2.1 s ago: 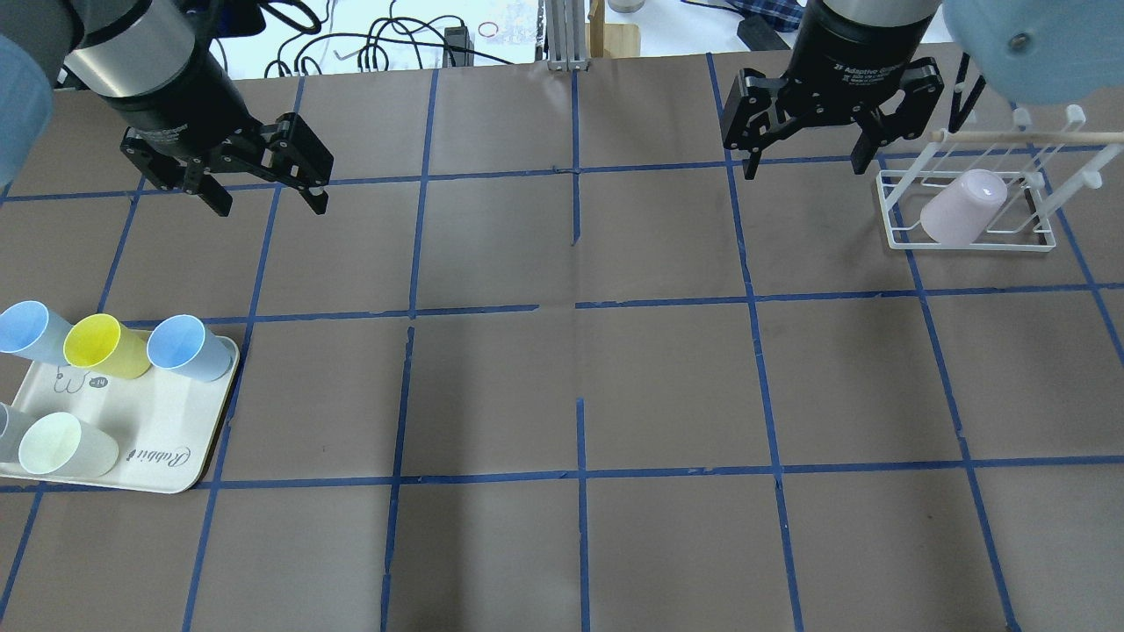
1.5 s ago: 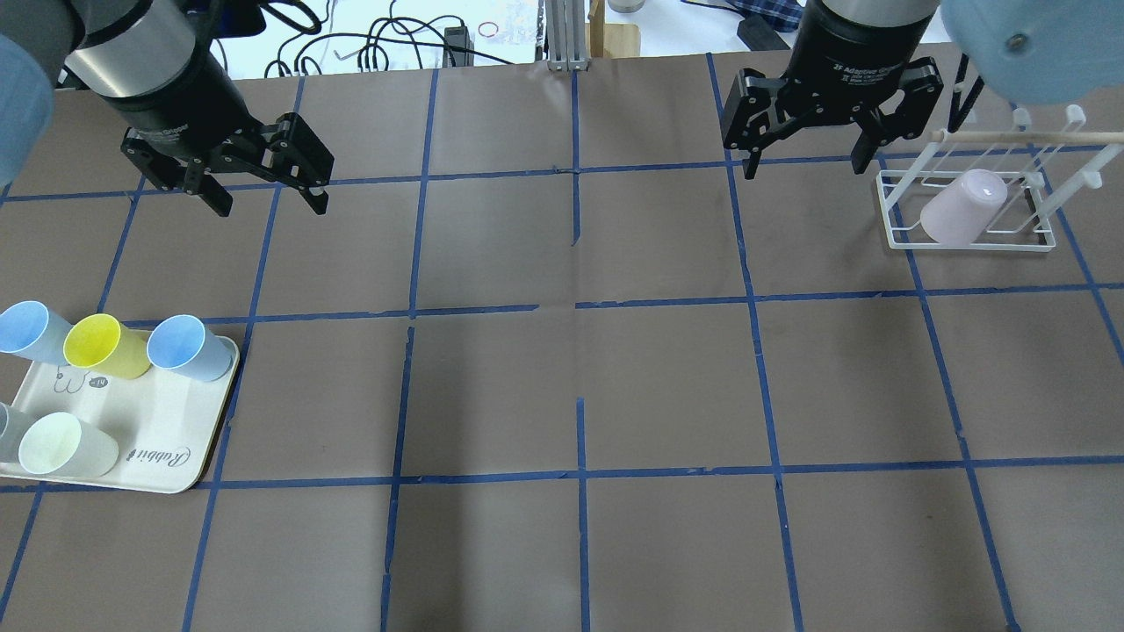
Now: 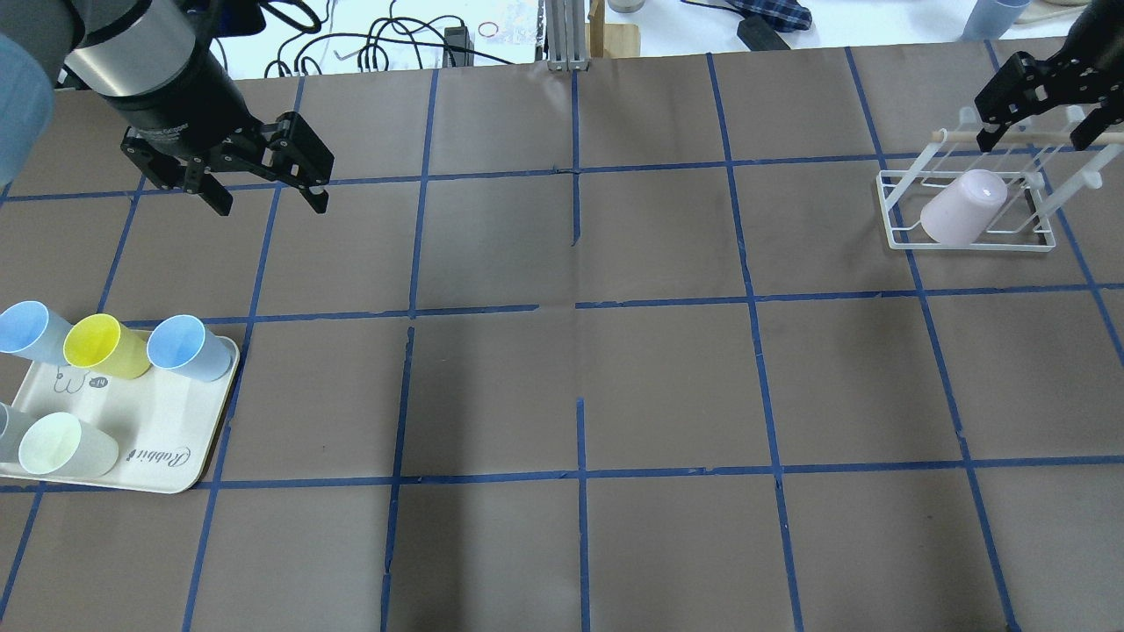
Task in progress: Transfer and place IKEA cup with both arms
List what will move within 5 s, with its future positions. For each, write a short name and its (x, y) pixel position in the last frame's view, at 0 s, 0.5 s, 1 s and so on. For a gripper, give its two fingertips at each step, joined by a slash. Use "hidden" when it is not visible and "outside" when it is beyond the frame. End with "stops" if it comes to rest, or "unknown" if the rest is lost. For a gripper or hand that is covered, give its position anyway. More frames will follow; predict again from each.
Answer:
pink cup: (962, 207) (962, 207) (962, 207) (962, 207) (962, 207) (968, 202) (985, 181) (983, 174) (927, 177) (847, 149) (768, 122)
robot's left gripper: (233, 208)/(321, 205) (233, 205)/(321, 202) (236, 205)/(324, 202) (233, 202)/(321, 200) (229, 200)/(317, 199) (223, 196)/(312, 194) (223, 197)/(312, 195) (243, 177)/(330, 168) (281, 192)/(345, 155) (366, 237)/(388, 174) (464, 227)/(458, 149)
robot's right gripper: (982, 150)/(1066, 148) (957, 176)/(1030, 171) (949, 186)/(1018, 181) (945, 190)/(1011, 186) (946, 192)/(1002, 189) (952, 188)/(999, 185) (971, 163)/(1022, 159) (969, 155)/(1024, 154) (893, 162)/(937, 176) (828, 138)/(858, 170) (781, 83)/(794, 134)

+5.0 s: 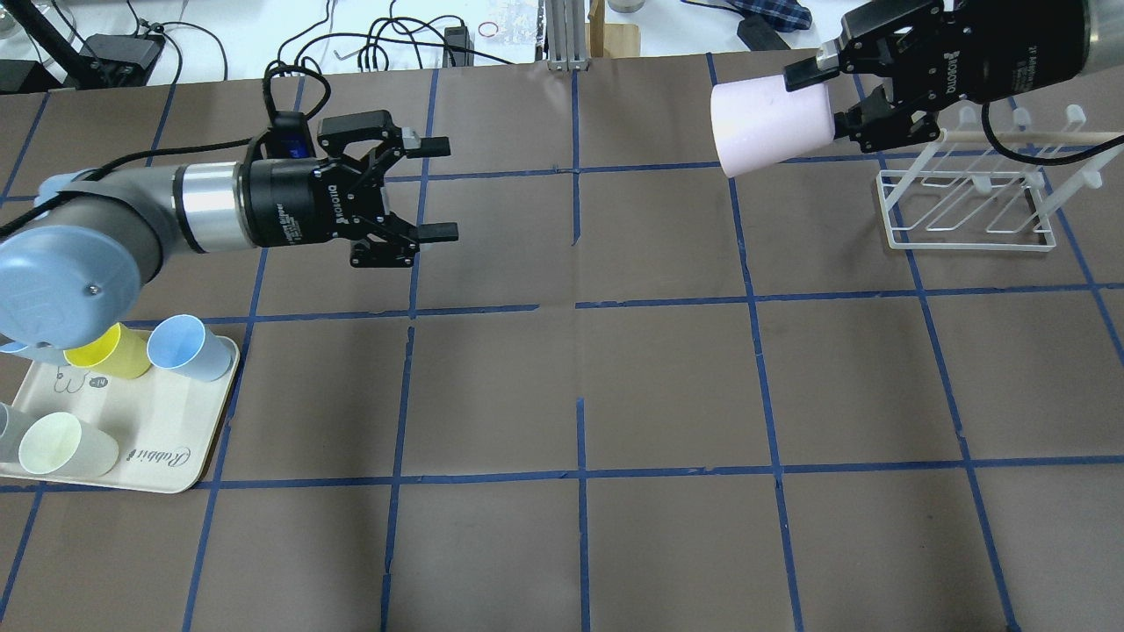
pink cup: (771, 123) (712, 113) (666, 126) (642, 143) (639, 147) (638, 157) (634, 161) (634, 153) (629, 149) (605, 171) (530, 250)
robot's left gripper: (458, 227)/(452, 149) (553, 236)/(547, 154) (591, 232)/(584, 151) (612, 242)/(608, 162) (617, 239)/(609, 158) (621, 228)/(614, 159) (629, 204)/(625, 174) (630, 194)/(628, 180) (627, 184)/(627, 181) (603, 202)/(603, 199) (516, 273)/(517, 271)
robot's right gripper: (783, 85)/(796, 136) (729, 60)/(735, 122) (676, 86)/(687, 146) (653, 102)/(665, 160) (651, 108)/(663, 166) (650, 115)/(662, 173) (648, 126)/(660, 182) (650, 121)/(664, 184) (663, 91)/(679, 175) (696, 59)/(712, 147) (725, 135)/(759, 197)

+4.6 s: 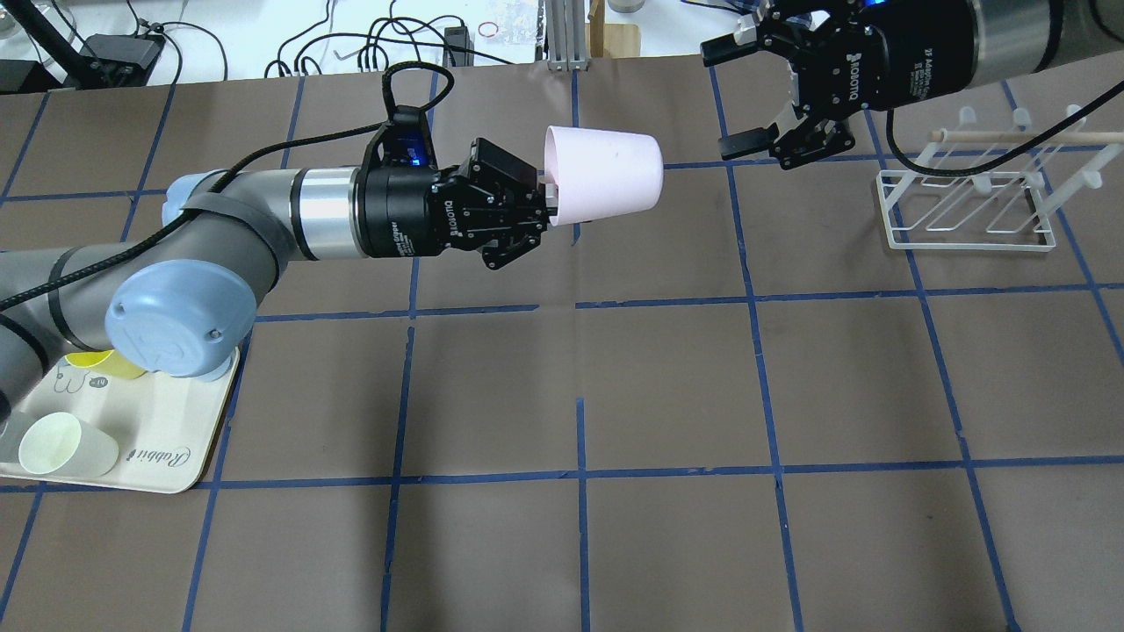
pink cup: (602, 174) (517, 258) (405, 329) (284, 367) (207, 396) (132, 432) (137, 433) (141, 435) (147, 435) stops
robot's left gripper: (594, 208)/(594, 206) (504, 283)/(506, 281) (382, 341)/(384, 340) (263, 369)/(266, 369) (157, 407)/(158, 407) (109, 428)/(111, 429) (116, 429)/(118, 430) (121, 432)/(122, 432) (121, 432)/(129, 436) (99, 422)/(129, 433) (73, 357)/(122, 370)
robot's right gripper: (699, 62)/(716, 148) (729, 146)/(767, 205) (769, 203)/(831, 238) (762, 228)/(846, 239) (749, 218)/(839, 220) (740, 180)/(829, 182) (742, 170)/(832, 171) stops

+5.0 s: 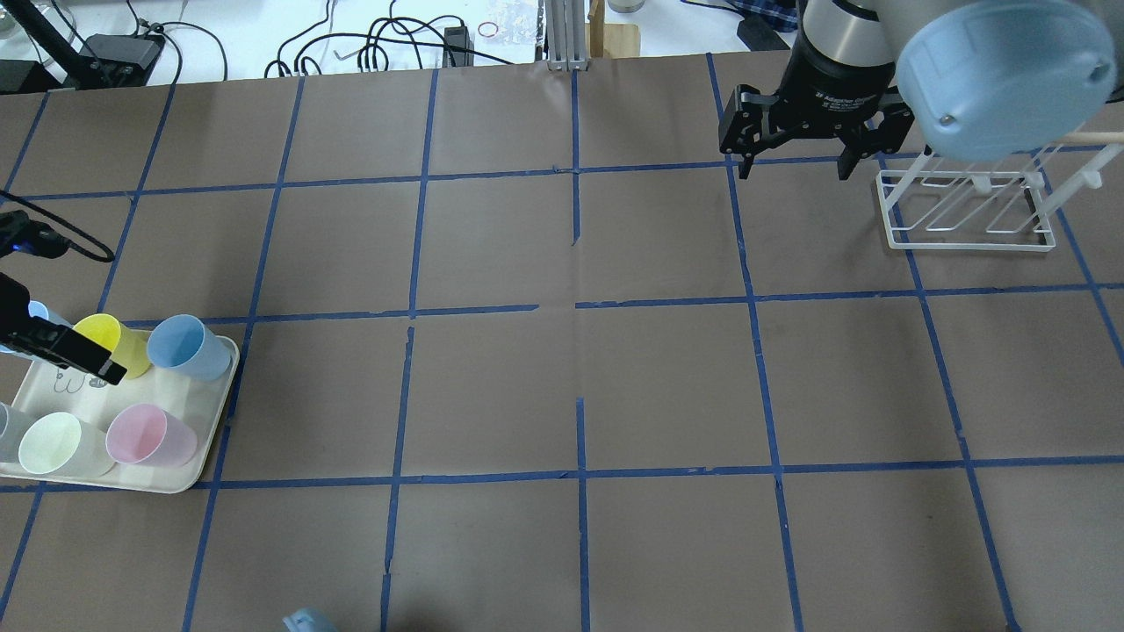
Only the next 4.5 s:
robot's left gripper: (72, 361)/(120, 375) (138, 286)/(213, 291) (234, 262)/(322, 258) (244, 224)/(337, 218) (246, 168)/(337, 162) (242, 170)/(331, 168) stops

